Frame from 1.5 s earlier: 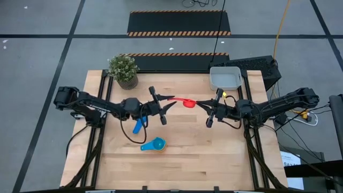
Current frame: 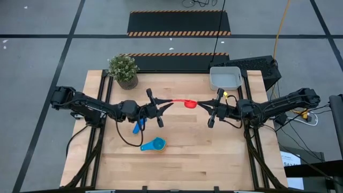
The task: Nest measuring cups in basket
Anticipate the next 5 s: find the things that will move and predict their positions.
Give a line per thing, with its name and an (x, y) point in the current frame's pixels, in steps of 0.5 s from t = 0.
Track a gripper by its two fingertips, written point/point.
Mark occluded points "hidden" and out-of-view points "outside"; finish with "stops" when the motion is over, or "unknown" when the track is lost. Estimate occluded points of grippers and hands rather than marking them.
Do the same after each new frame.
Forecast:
red measuring cup: (187, 103) (180, 114) (173, 124) (166, 134) (160, 146) (158, 150) (155, 154) (156, 150) (155, 148) (155, 145) (154, 143)
robot's left gripper: (173, 100)/(174, 103) (173, 102)/(173, 102) (162, 107)/(162, 108) (153, 132)/(153, 132) (147, 145)/(147, 145) (146, 147)/(146, 147) (144, 151)/(144, 151) (144, 150)/(144, 150) (145, 144)/(145, 144) stops
robot's right gripper: (197, 103)/(197, 103) (197, 103)/(197, 103) (199, 104)/(201, 98) (197, 126)/(198, 120) (191, 138)/(192, 132) (191, 138)/(192, 132) (194, 136)/(196, 131) (192, 137)/(193, 131) stops

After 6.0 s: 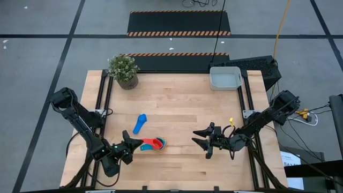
robot's left gripper: (143, 141)/(143, 142) (144, 142)/(143, 143) (143, 142)/(143, 142) (143, 140)/(143, 140) (144, 139)/(144, 140) (145, 139)/(145, 141) (145, 140)/(145, 146) (145, 144)/(144, 151) (144, 135)/(144, 141) (136, 124)/(137, 130) (134, 130)/(134, 138)

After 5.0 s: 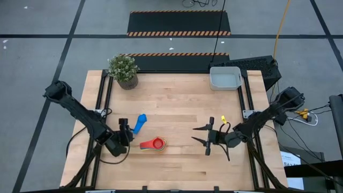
blue measuring cup: (140, 123) (140, 123) (140, 123) (140, 121) (146, 116) (150, 114) (154, 113) (158, 113) (163, 117) stops
robot's left gripper: (134, 130)/(134, 138) (136, 132)/(134, 138) (135, 127)/(134, 133) (135, 129)/(135, 130) (140, 125)/(140, 125) (145, 123)/(145, 123) (148, 122)/(148, 122) (152, 123)/(152, 123) (155, 128)/(156, 129) (154, 131)/(155, 131) (155, 127)/(155, 128)
robot's right gripper: (191, 137)/(192, 129) (190, 132)/(192, 125) (190, 132)/(191, 124) (190, 132)/(191, 124) (190, 131)/(191, 124) (189, 130)/(190, 123) (189, 130)/(190, 123) (189, 128)/(190, 122) (190, 130)/(191, 125) (191, 130)/(192, 127) (192, 130)/(195, 128)

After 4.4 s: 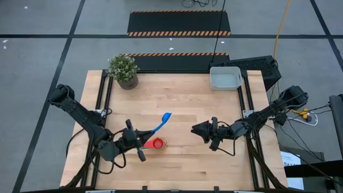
blue measuring cup: (163, 120) (163, 118) (171, 121) (177, 125) (178, 126) (178, 126) (179, 127) (179, 128) (178, 126) (177, 122) (177, 117)
robot's left gripper: (155, 131)/(155, 131) (154, 128)/(154, 128) (160, 129)/(160, 129) (165, 131)/(165, 131) (166, 131)/(166, 132) (166, 131)/(166, 131) (167, 130)/(167, 131) (168, 128)/(168, 128) (167, 127)/(168, 129) (162, 119)/(164, 129) (152, 117)/(155, 128)
robot's right gripper: (191, 130)/(192, 127) (192, 129)/(194, 127) (192, 130)/(195, 130) (190, 125)/(195, 128) (190, 123)/(196, 126) (189, 124)/(193, 127) (189, 124)/(192, 126) (189, 126)/(190, 126) (189, 124)/(189, 124) (190, 120)/(190, 120) (191, 116)/(191, 116)

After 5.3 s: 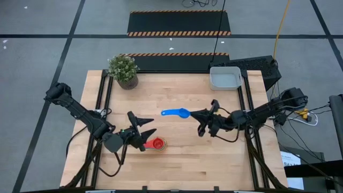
blue measuring cup: (177, 113) (172, 117) (167, 121) (166, 120) (166, 120) (164, 123) (154, 138) (147, 145) (148, 144) (151, 144) (152, 144)
robot's left gripper: (154, 119)/(157, 128) (155, 115)/(158, 124) (159, 115)/(162, 124) (149, 112)/(150, 119) (153, 115)/(155, 122) (154, 118)/(154, 118) (145, 132)/(145, 133) (135, 146)/(135, 146) (138, 145)/(138, 145) (142, 144)/(142, 145) (145, 143)/(144, 145)
robot's right gripper: (190, 113)/(190, 113) (188, 116)/(188, 116) (179, 120)/(179, 120) (178, 120)/(178, 120) (178, 119)/(178, 119) (178, 119)/(178, 119) (179, 123)/(180, 119) (181, 124)/(182, 119) (181, 124)/(182, 120) (181, 127)/(182, 122) (181, 127)/(182, 122)

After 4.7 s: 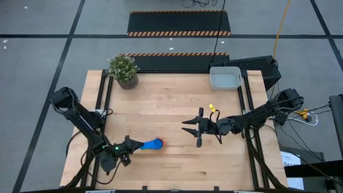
red measuring cup: (154, 144) (154, 144) (157, 154) (159, 163) (160, 170) (161, 170) hidden hidden hidden (168, 166) (169, 166)
blue measuring cup: (152, 144) (152, 144) (150, 147) (148, 150) (144, 149) (138, 141) stops
teal measuring cup: (154, 144) (154, 144) (157, 154) (160, 163) (162, 169) (162, 169) hidden hidden hidden (170, 165) (171, 165)
orange measuring cup: (156, 145) (156, 145) (160, 154) (163, 162) (166, 167) (166, 167) (167, 166) (167, 165) (169, 163) (174, 163) (176, 163)
robot's left gripper: (144, 145)/(144, 145) (143, 144)/(142, 147) (140, 148)/(140, 148) (141, 146)/(141, 146) (137, 140)/(137, 140) (130, 135)/(130, 135) (130, 127)/(130, 127) (130, 128)/(130, 128) (131, 131)/(131, 131) stops
robot's right gripper: (181, 127)/(182, 122) (181, 127)/(182, 123) (181, 127)/(182, 123) (181, 127)/(182, 122) (159, 154)/(159, 149) (151, 160)/(152, 155) (153, 159)/(156, 154) (151, 177)/(152, 171) (155, 169)/(156, 166) (161, 158)/(161, 155) (165, 151)/(166, 149)

